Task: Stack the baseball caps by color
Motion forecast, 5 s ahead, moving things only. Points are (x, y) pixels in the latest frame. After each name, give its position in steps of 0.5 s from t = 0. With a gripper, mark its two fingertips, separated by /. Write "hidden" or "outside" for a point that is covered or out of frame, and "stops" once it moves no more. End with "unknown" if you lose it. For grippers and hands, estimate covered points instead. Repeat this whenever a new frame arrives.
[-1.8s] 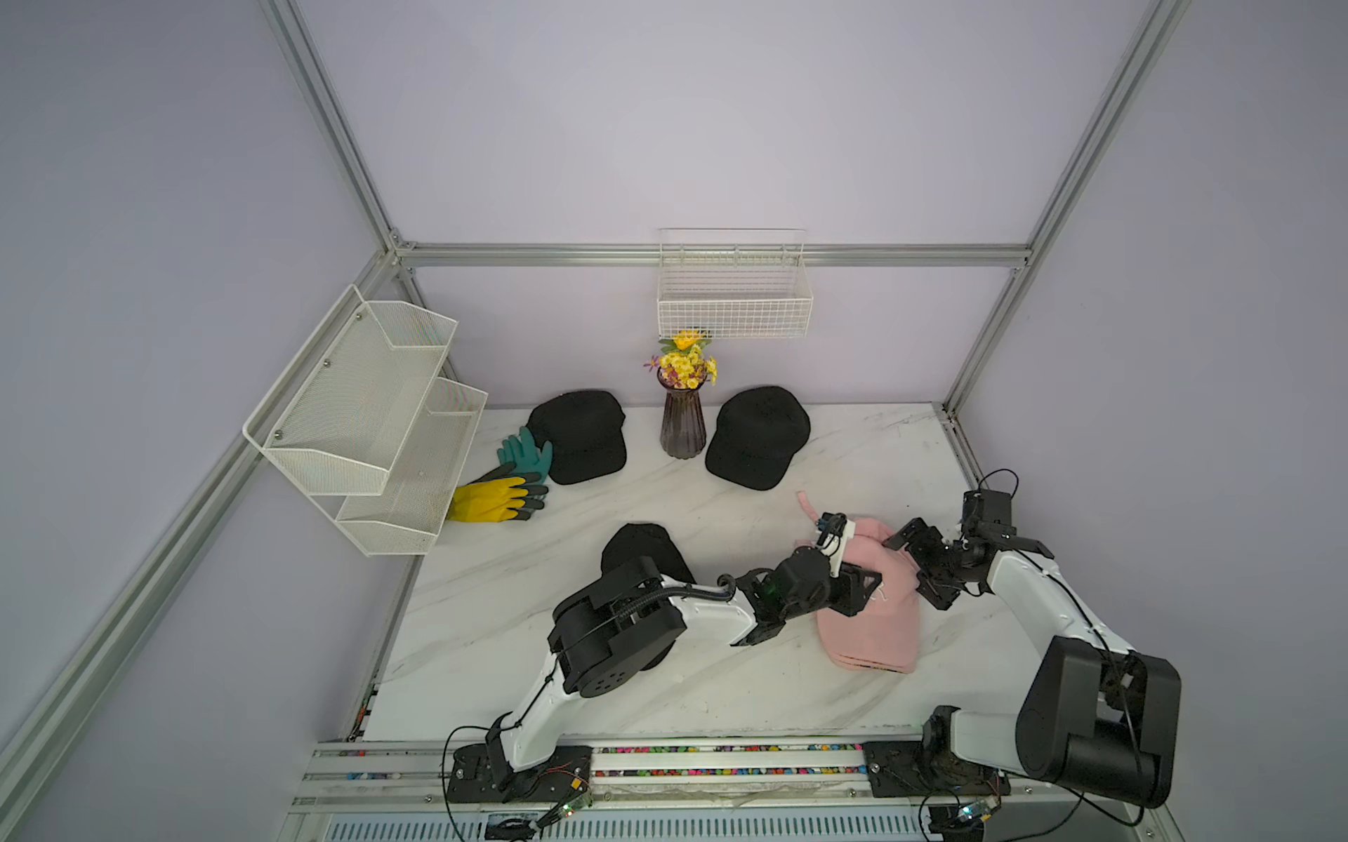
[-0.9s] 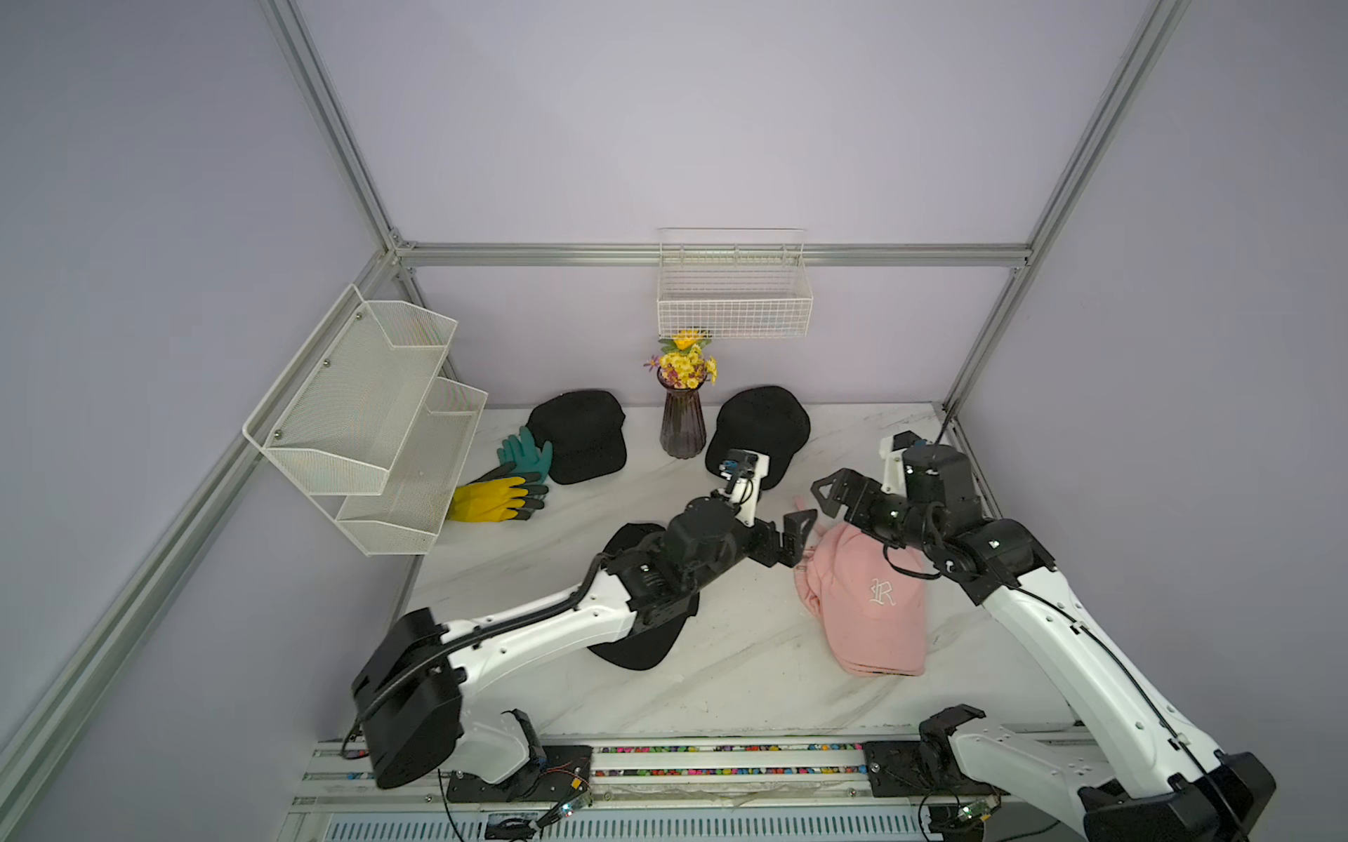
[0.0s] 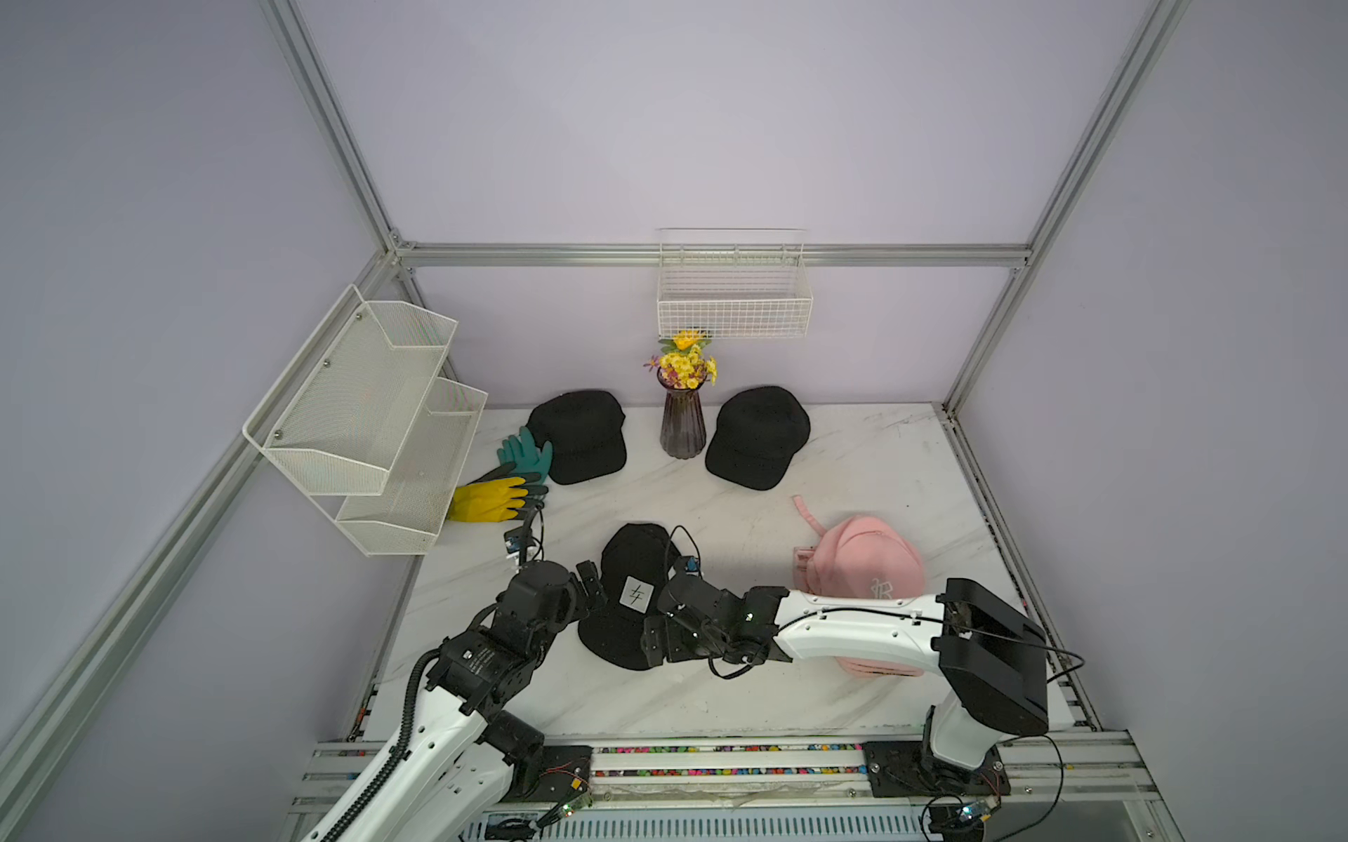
black cap with white patch: (638, 596) (638, 596) (638, 596) (655, 597) (671, 598) (676, 598) stops
robot's left gripper: (539, 587)/(595, 567) (555, 610)/(581, 586) (573, 604)/(574, 602) (592, 624)/(593, 623) (629, 642)/(632, 639) (598, 579)/(624, 561) (633, 560)/(654, 546) (629, 565)/(662, 547) (601, 515)/(646, 509) (638, 530)/(673, 540) (637, 538)/(676, 546)
robot's right gripper: (642, 643)/(693, 637) (660, 644)/(712, 645) (680, 624)/(730, 637) (698, 602)/(743, 626) (705, 592)/(747, 618) (682, 576)/(723, 592) (686, 580)/(726, 597) (705, 553)/(747, 570) (799, 432)/(831, 462) (793, 411)/(818, 437) (785, 407)/(795, 417)

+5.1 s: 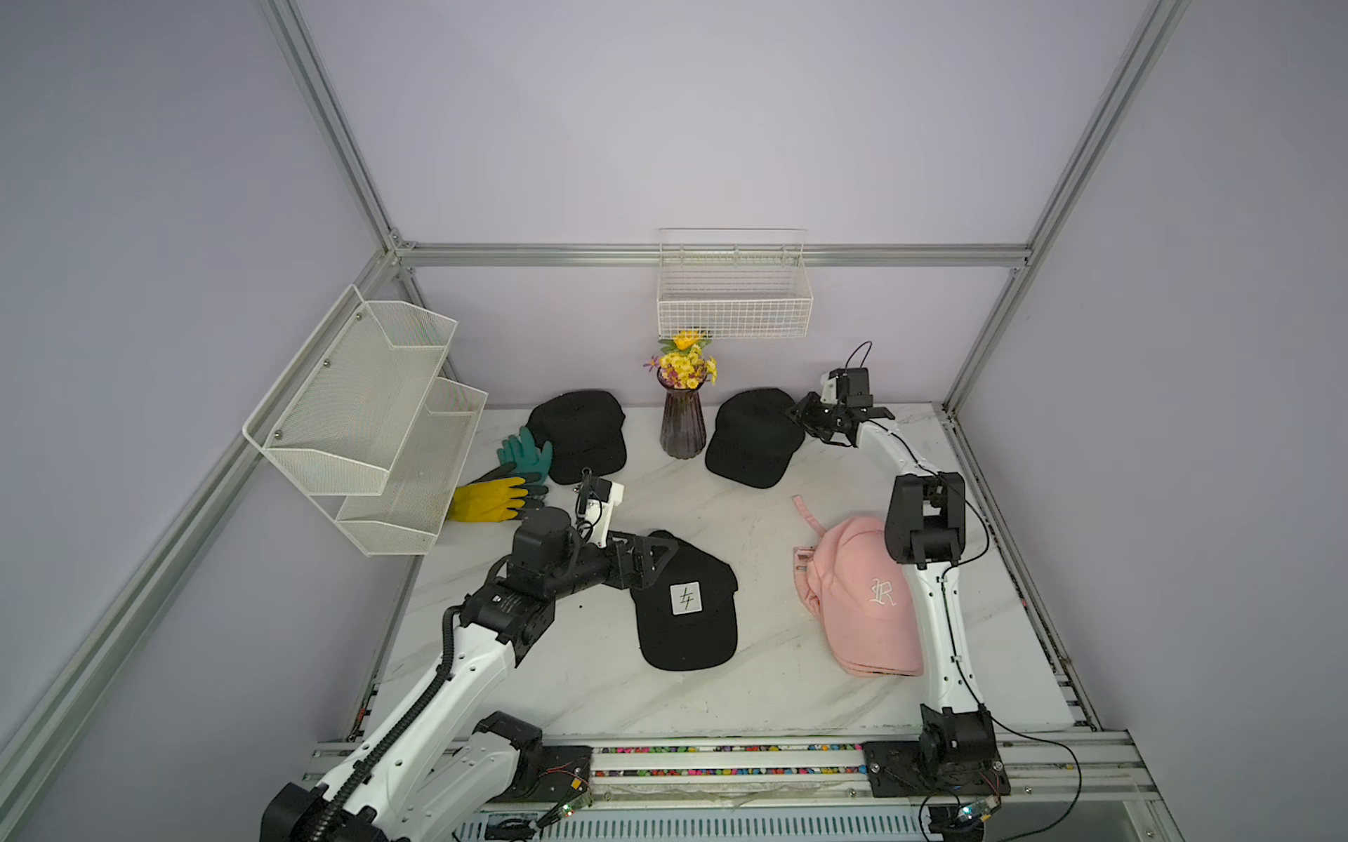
plain black cap: (756, 438) (767, 446) (813, 425) (745, 514) (692, 574) (682, 593) (680, 600) (682, 600) (682, 595) (682, 590) (682, 584)
robot's left gripper: (637, 538)/(676, 545) (632, 537)/(671, 544) (625, 532)/(665, 538) (589, 522)/(636, 522) (535, 535)/(588, 524) (533, 544)/(586, 531) (542, 542)/(594, 528) (566, 566)/(614, 551) (620, 573)/(649, 562) (641, 561)/(643, 561) (642, 550)/(644, 550)
robot's right gripper: (786, 410)/(793, 416) (793, 409)/(794, 410) (815, 385)/(817, 386) (763, 448)/(764, 448) (671, 536)/(672, 536) (667, 543)/(669, 544) (703, 544)/(705, 546) (720, 537)/(749, 548) (717, 555)/(738, 560) (716, 562)/(725, 563) (722, 557)/(724, 558)

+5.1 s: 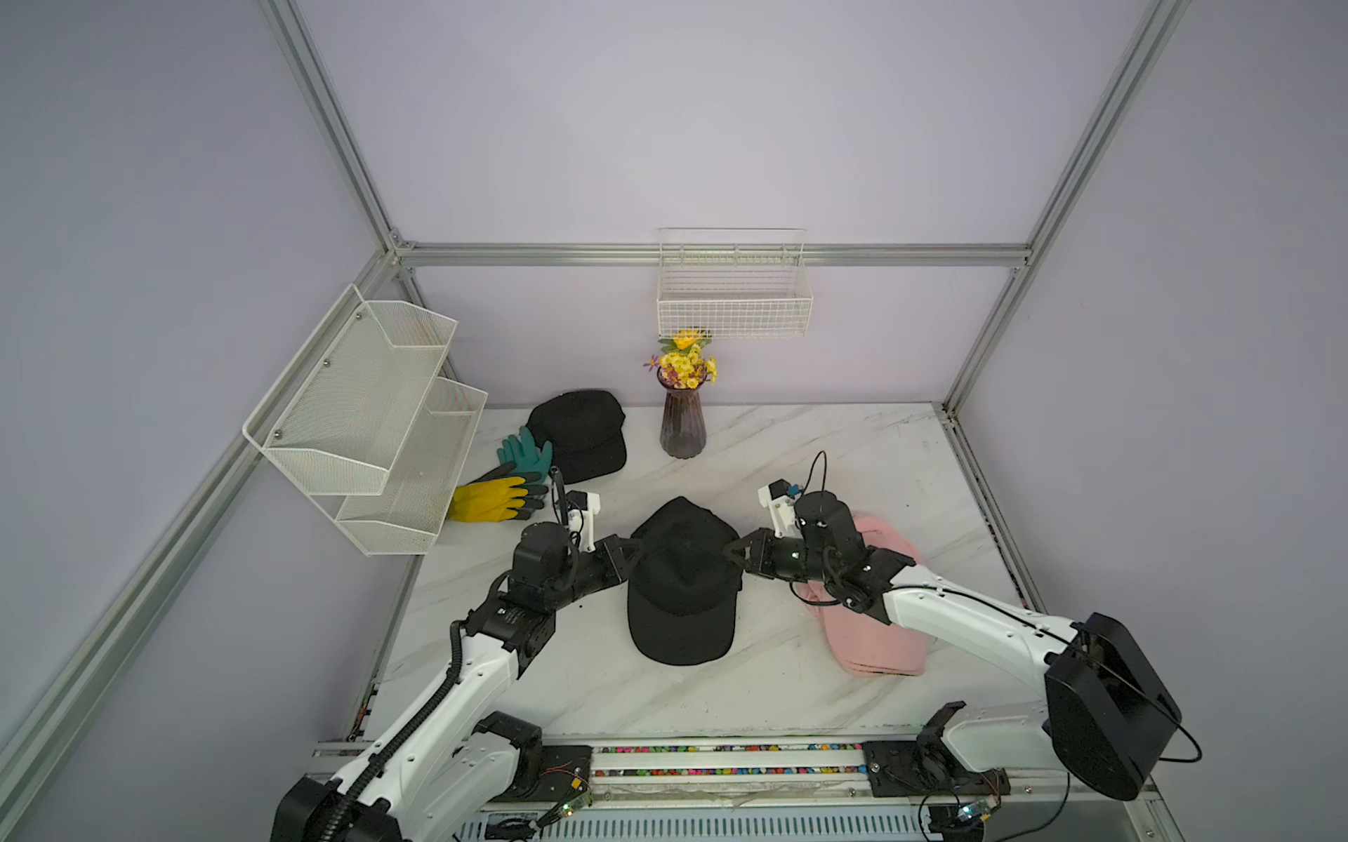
robot's left gripper: (644, 545)/(645, 545) (645, 537)/(646, 537) (647, 551)/(649, 550) (623, 556)/(656, 541) (617, 552)/(661, 544) (628, 561)/(667, 554) (638, 509)/(679, 508) (643, 542)/(677, 537) (642, 517)/(681, 511) (565, 433)/(602, 410) (553, 434)/(582, 407)
robot's right gripper: (724, 552)/(725, 552) (724, 542)/(726, 542) (725, 550)/(728, 551) (726, 526)/(756, 536) (708, 560)/(744, 555) (714, 562)/(749, 559) (687, 527)/(725, 520) (689, 553)/(723, 547) (688, 519)/(728, 514) (719, 489)/(758, 489) (728, 503)/(765, 512)

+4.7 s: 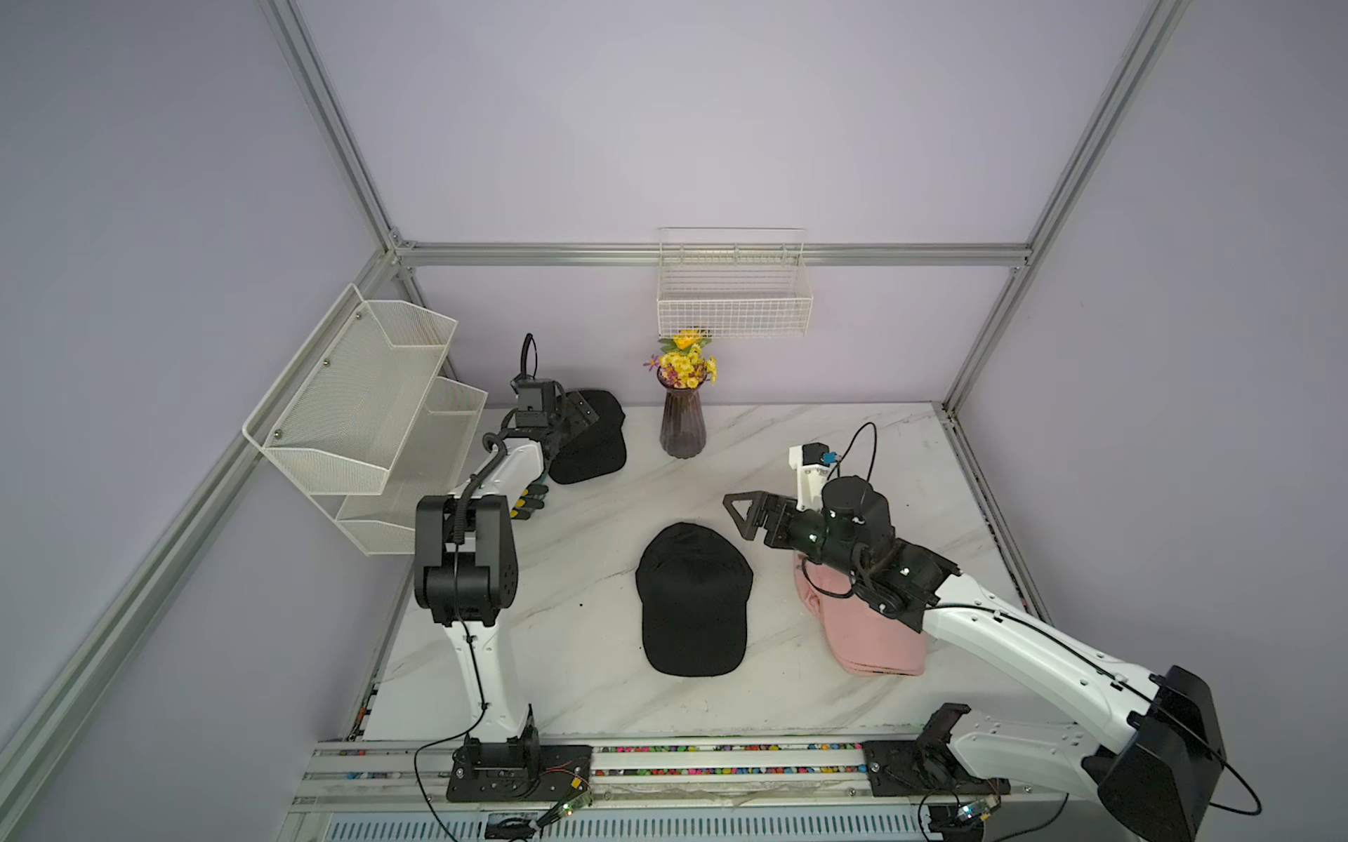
plain black cap: (579, 436) (579, 436) (585, 437) (602, 427) (622, 417) (629, 450) (646, 474) (667, 542) (685, 572) (695, 585) (694, 589)
robot's left gripper: (556, 432)/(589, 405) (538, 431)/(564, 402) (550, 427)/(562, 411) (569, 415)/(569, 413) (590, 396)/(590, 395) (589, 420)/(590, 418) (604, 442)/(605, 440) (628, 506)/(628, 504) (645, 549)/(646, 547) (655, 550)/(656, 549) (649, 568)/(659, 547)
robot's right gripper: (726, 498)/(764, 505) (723, 495)/(761, 505) (726, 497)/(764, 506) (746, 484)/(784, 491) (764, 476)/(801, 491) (745, 484)/(779, 502) (722, 494)/(745, 517) (795, 459)/(808, 491) (801, 468)/(817, 503) stops

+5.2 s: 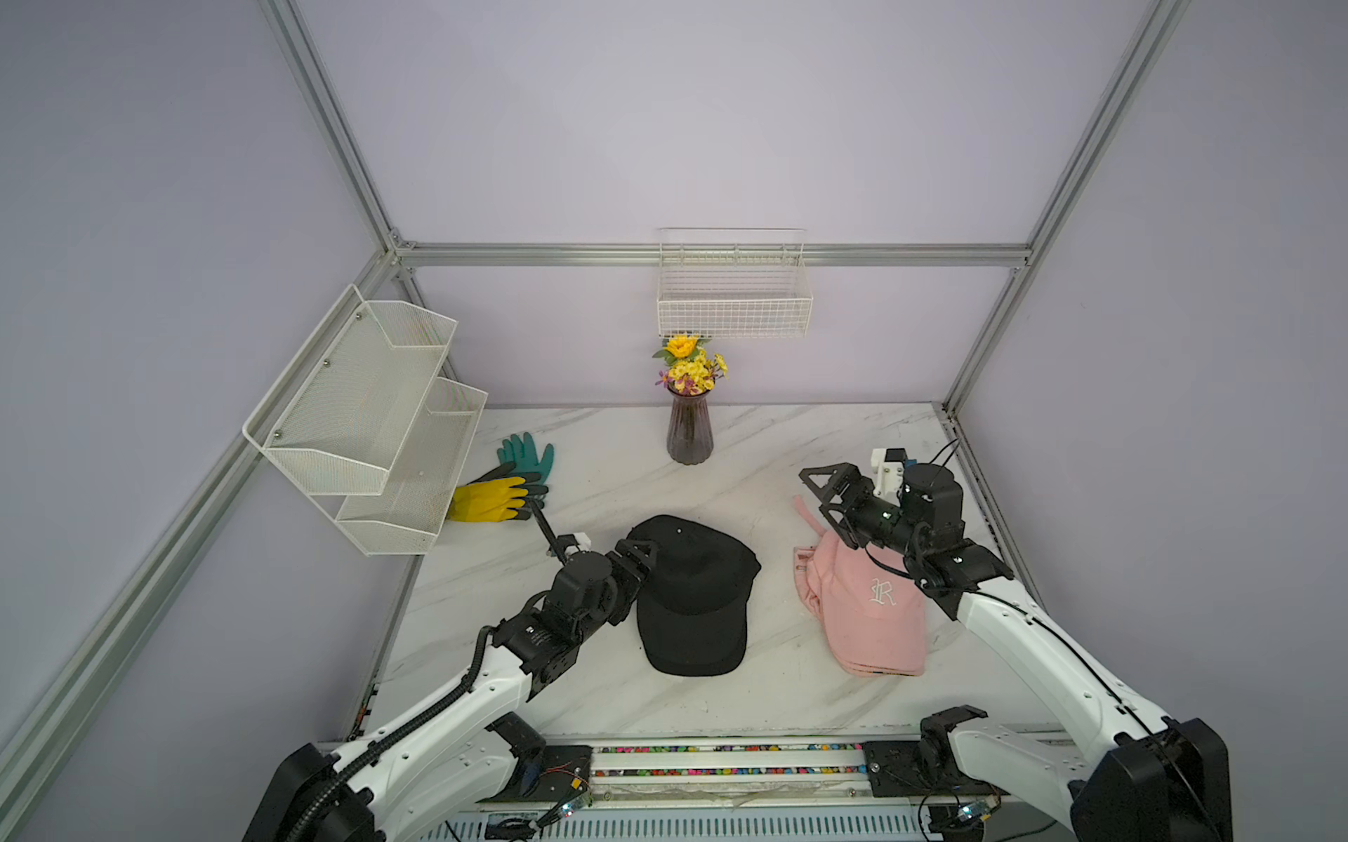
robot's left gripper: (636, 578)/(655, 544) (622, 577)/(659, 556) (637, 636)/(676, 618) (629, 655)/(662, 631) (617, 626)/(655, 601) (632, 547)/(648, 534) (649, 566)/(655, 560) (648, 560)/(667, 542) (668, 546)/(692, 533) (674, 542)/(700, 529) (638, 489)/(682, 485)
robot's right gripper: (802, 473)/(820, 506) (700, 501)/(735, 503) (693, 544)/(718, 536) (696, 538)/(732, 527) (703, 514)/(746, 508) (751, 529)/(773, 546) (736, 543)/(746, 556) (740, 522)/(755, 534) (728, 565)/(757, 565) (737, 568)/(771, 566) (751, 504)/(801, 506)

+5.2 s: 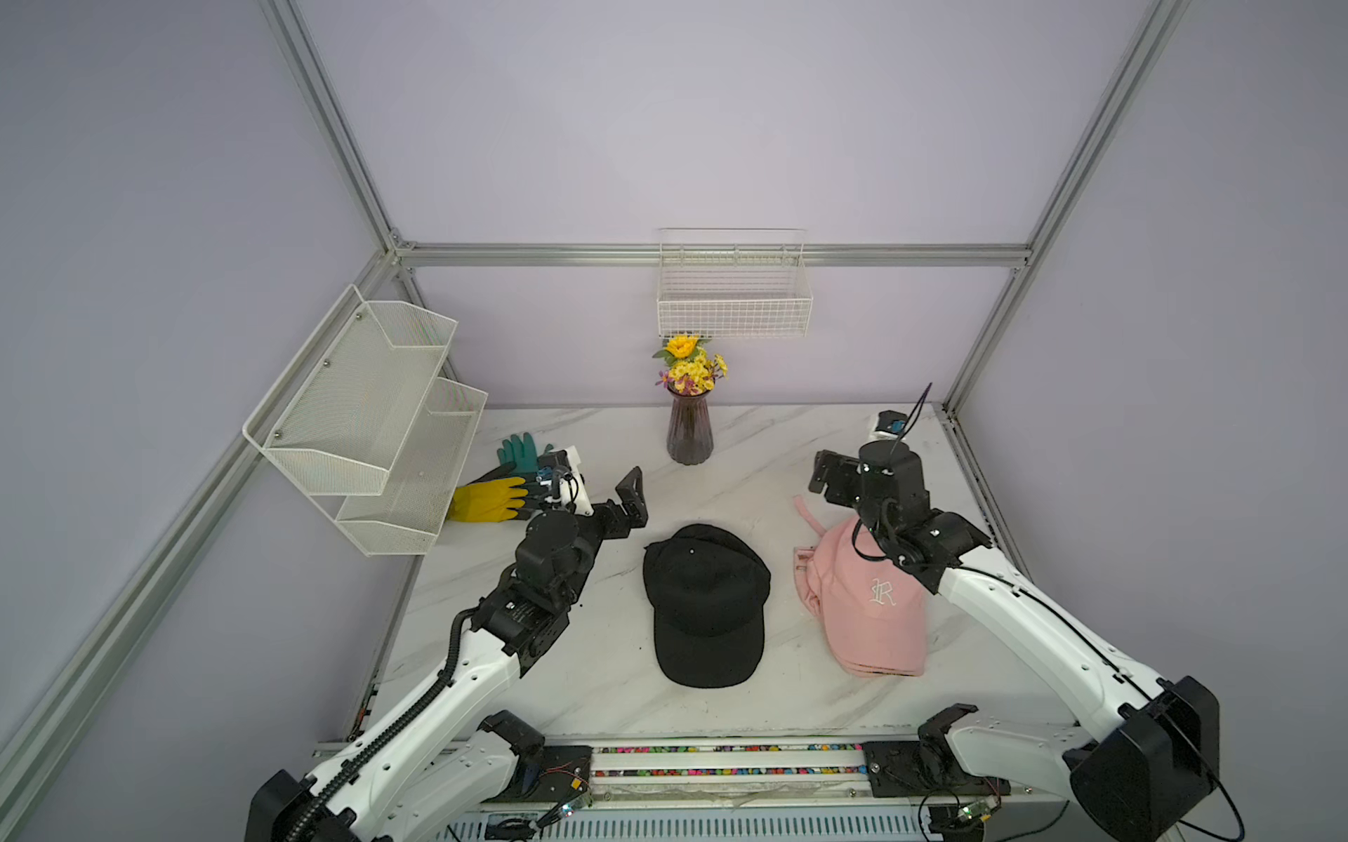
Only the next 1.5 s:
robot's left gripper: (584, 476)/(639, 470) (509, 513)/(568, 504) (498, 527)/(554, 519) (501, 521)/(555, 513)
robot's right gripper: (816, 456)/(870, 468) (890, 493)/(943, 509) (868, 503)/(916, 515) (863, 500)/(911, 509)

